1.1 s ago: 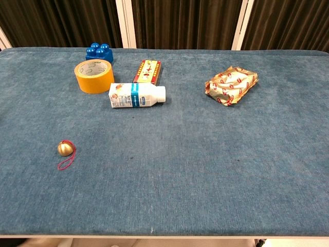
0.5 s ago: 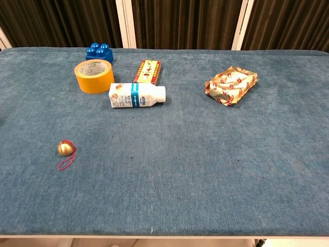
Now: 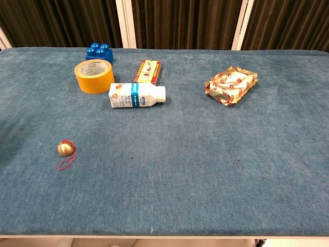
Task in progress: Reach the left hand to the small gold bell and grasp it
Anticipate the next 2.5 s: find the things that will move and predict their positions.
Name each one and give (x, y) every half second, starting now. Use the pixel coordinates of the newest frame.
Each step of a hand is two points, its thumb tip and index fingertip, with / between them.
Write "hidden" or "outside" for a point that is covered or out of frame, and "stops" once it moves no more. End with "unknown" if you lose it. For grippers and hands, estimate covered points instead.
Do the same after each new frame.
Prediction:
left robot hand: outside (20, 139)/(43, 103) (35, 154)/(54, 122) (46, 160)/(61, 135) (55, 157)/(66, 139) (62, 159)/(68, 144)

